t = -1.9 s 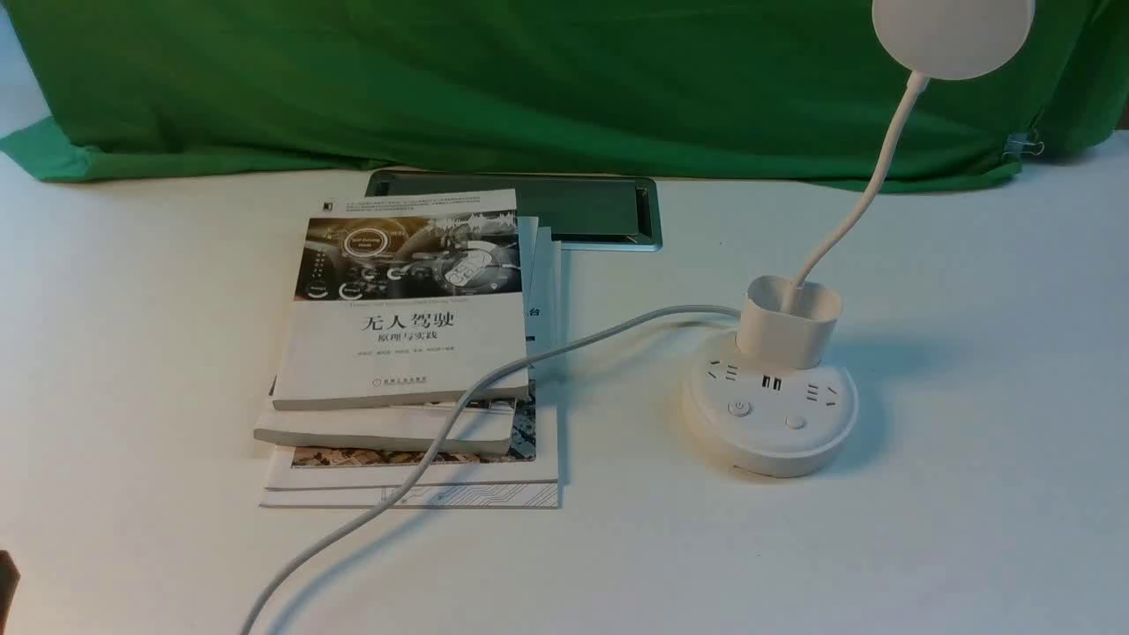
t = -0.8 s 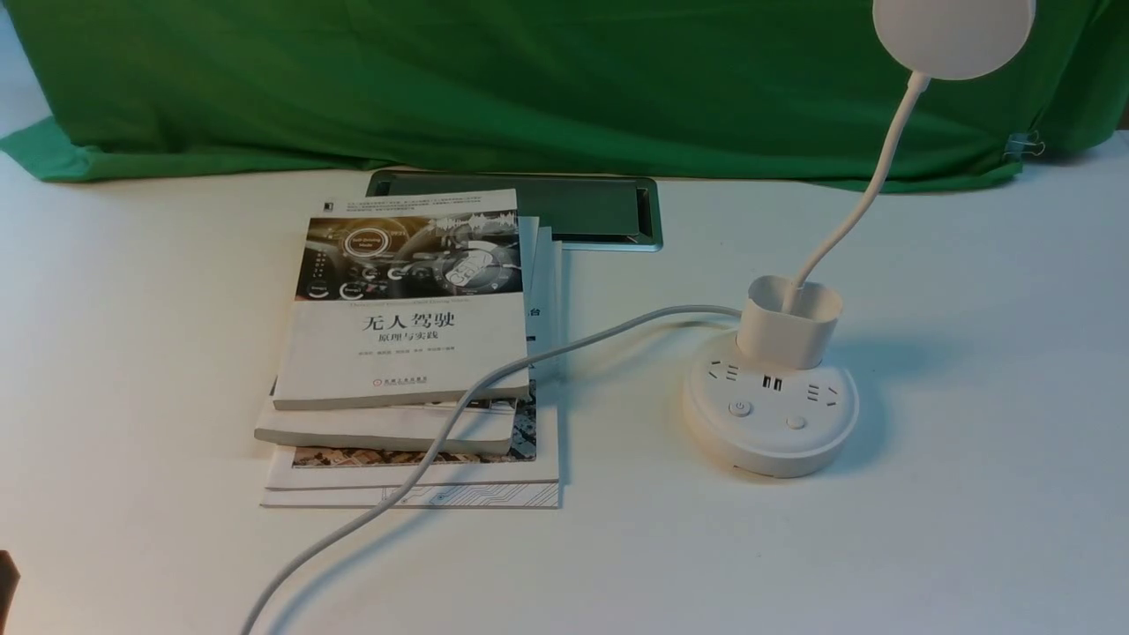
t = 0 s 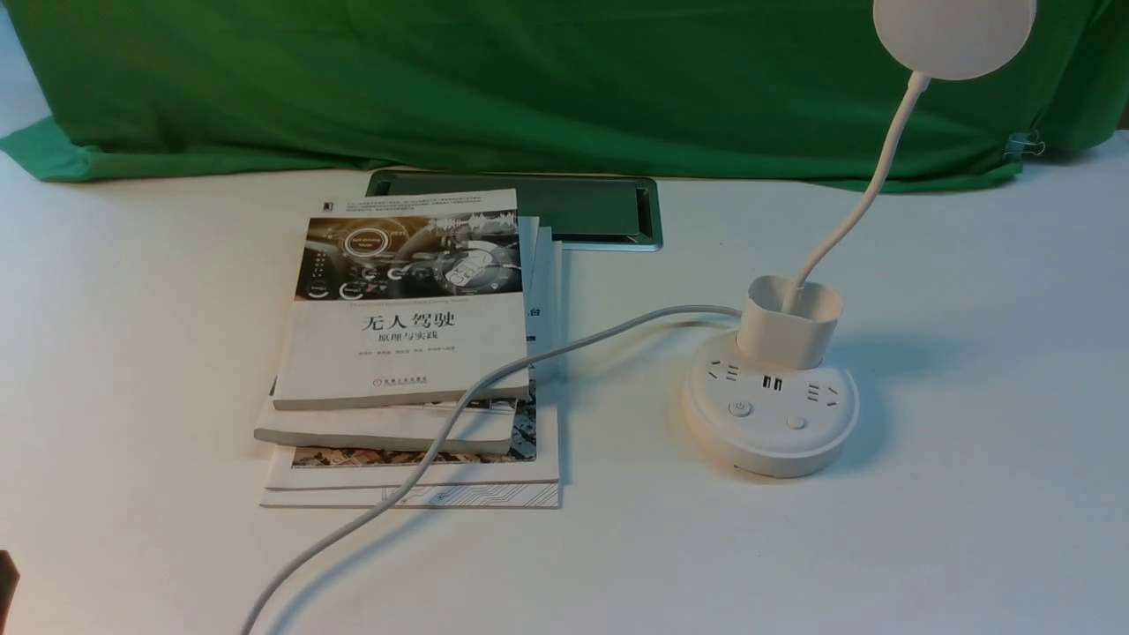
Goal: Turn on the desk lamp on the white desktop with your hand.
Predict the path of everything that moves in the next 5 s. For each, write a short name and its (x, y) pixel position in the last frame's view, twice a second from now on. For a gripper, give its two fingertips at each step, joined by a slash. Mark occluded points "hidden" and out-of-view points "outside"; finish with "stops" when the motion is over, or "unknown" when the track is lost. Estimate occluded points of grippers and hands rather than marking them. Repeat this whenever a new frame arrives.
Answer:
robot's right gripper: outside outside outside (875, 365)/(878, 362) (811, 382)/(814, 380) (783, 393)/(786, 390) (789, 404)/(792, 401) (785, 408)/(787, 406) (798, 406)/(802, 404) (803, 423)/(806, 420) (799, 429)/(802, 427)

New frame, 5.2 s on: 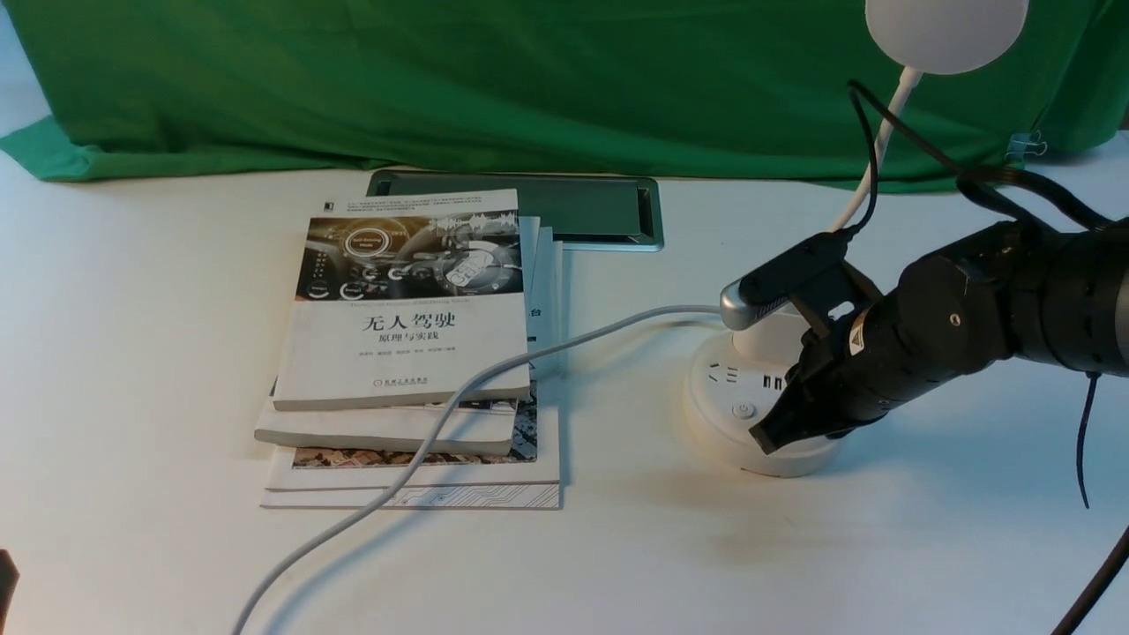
robot's right gripper: (798, 425)/(801, 423) (879, 312)/(884, 309) (1058, 353)/(1068, 348) outside outside outside outside stops

